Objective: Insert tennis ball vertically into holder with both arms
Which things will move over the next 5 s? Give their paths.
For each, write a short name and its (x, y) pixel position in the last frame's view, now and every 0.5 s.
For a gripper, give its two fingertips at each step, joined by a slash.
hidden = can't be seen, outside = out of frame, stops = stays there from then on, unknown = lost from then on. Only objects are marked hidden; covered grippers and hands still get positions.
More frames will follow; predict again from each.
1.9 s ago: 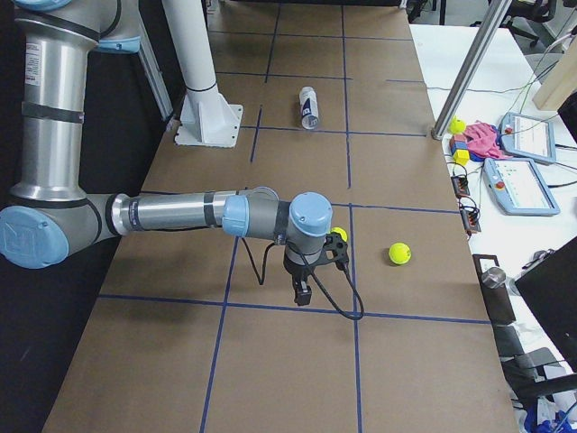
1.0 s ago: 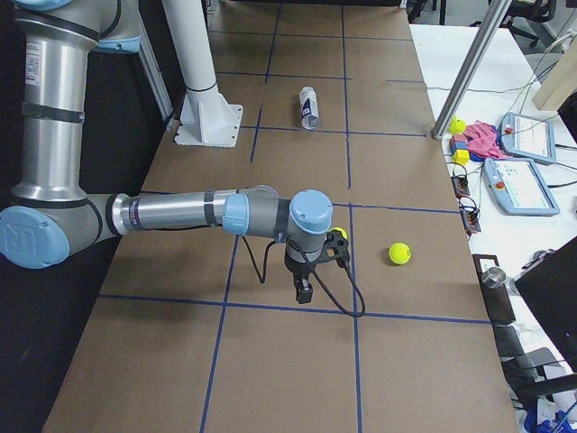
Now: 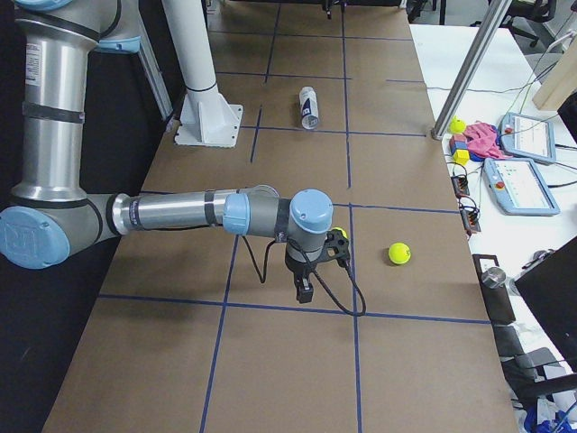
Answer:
robot's left gripper: (344, 8)/(331, 15) (340, 52)/(323, 56) (326, 80)/(307, 86) (320, 88)/(301, 93) (321, 98)/(301, 102) (319, 104)/(300, 108) (321, 111)/(302, 115) (322, 115)/(303, 119) (320, 117)/(306, 119) (319, 116)/(308, 118) (323, 105)/(311, 108)

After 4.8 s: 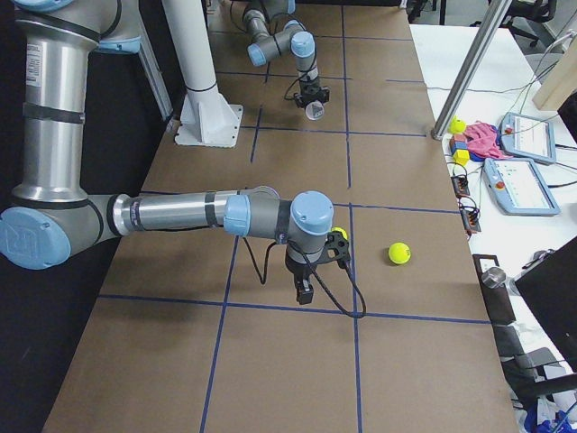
robot's left gripper: (322, 109)/(310, 112) (323, 102)/(310, 106) (328, 97)/(315, 101) (329, 85)/(316, 88) (329, 80)/(315, 83) (332, 88)/(319, 90) (330, 93)/(317, 96) (329, 96)/(315, 99) stops
robot's right gripper: (293, 267)/(300, 298) (293, 267)/(300, 298) (293, 267)/(300, 298) (293, 267)/(301, 298) (293, 266)/(301, 297) (294, 265)/(301, 296) (294, 264)/(301, 294) (294, 264)/(301, 294) (294, 263)/(301, 294) (300, 254)/(310, 284) (320, 230)/(332, 256)

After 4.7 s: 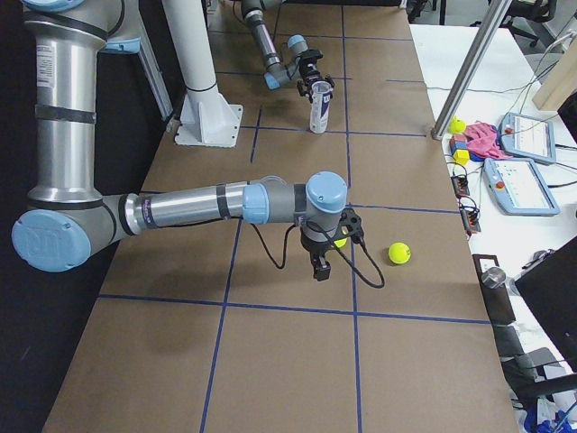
yellow tennis ball: (337, 237) (337, 237) (337, 237) (337, 237) (337, 237) (339, 227) (341, 208) (339, 181) (332, 144) (325, 107) (322, 78)
robot's right gripper: (306, 247)/(316, 276) (327, 223)/(338, 248) (338, 216)/(348, 239) (335, 220)/(345, 240) (333, 227)/(343, 247) (332, 232)/(341, 249) (337, 215)/(343, 229) (336, 173)/(340, 187) (326, 131)/(328, 144) (320, 97)/(320, 110) (321, 76)/(319, 88)

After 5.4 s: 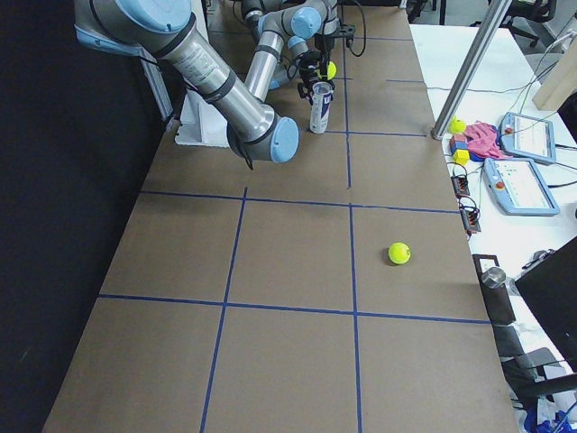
yellow tennis ball: (327, 70) (327, 73) (327, 76) (322, 92) (317, 109) (312, 124) stops
robot's right gripper: (326, 70)/(324, 80) (328, 71)/(326, 81) (327, 75)/(325, 85) (326, 75)/(324, 87) (325, 73)/(323, 87) (323, 75)/(322, 90) (327, 91)/(329, 107) (335, 111)/(340, 127) (354, 141)/(366, 156) (372, 178)/(387, 195) (376, 209)/(392, 227)

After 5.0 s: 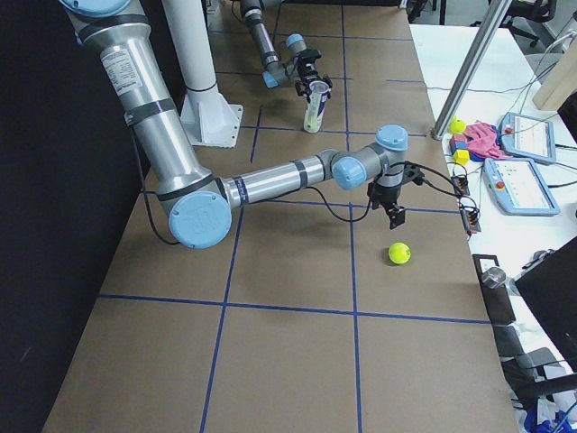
yellow tennis ball: (399, 253) (399, 253) (399, 253) (400, 250) (402, 245) (404, 240) (385, 206) (362, 166) (339, 125) (328, 102) (323, 85)
robot's right gripper: (376, 209)/(392, 227) (380, 230)/(397, 247) (388, 239)/(406, 256) (390, 243)/(408, 259) (391, 248)/(405, 260) (395, 240)/(408, 250) (396, 208)/(406, 220) (374, 158)/(381, 171) (338, 118)/(341, 131) (319, 85)/(319, 98) (315, 70)/(315, 82)

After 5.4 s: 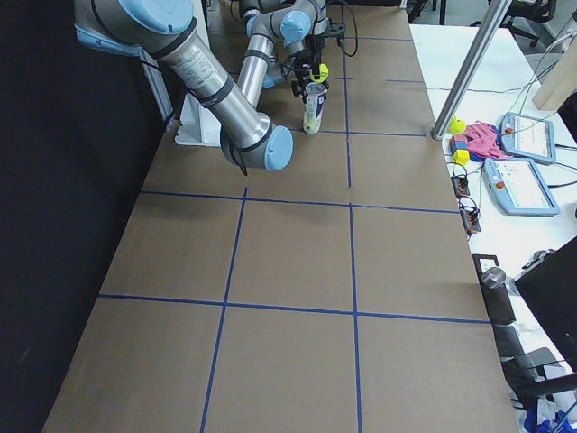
yellow tennis ball: (319, 73) (317, 76) (315, 78) (313, 85) (313, 95) (312, 106) (312, 111) stops
robot's left gripper: (327, 97)/(309, 101) (326, 97)/(309, 101) (326, 97)/(309, 101) (326, 97)/(309, 101) (326, 97)/(309, 101) (326, 97)/(309, 101) (326, 97)/(309, 101) (325, 92)/(306, 96) (324, 83)/(303, 87) (328, 68)/(307, 73) (343, 59)/(324, 65)
robot's right gripper: (318, 68)/(317, 79) (317, 71)/(316, 82) (313, 74)/(312, 84) (313, 76)/(313, 86) (314, 78)/(314, 89) (314, 75)/(314, 89) (314, 73)/(314, 88) (321, 83)/(323, 99) (331, 110)/(337, 125) (338, 141)/(348, 157) (340, 183)/(354, 201)

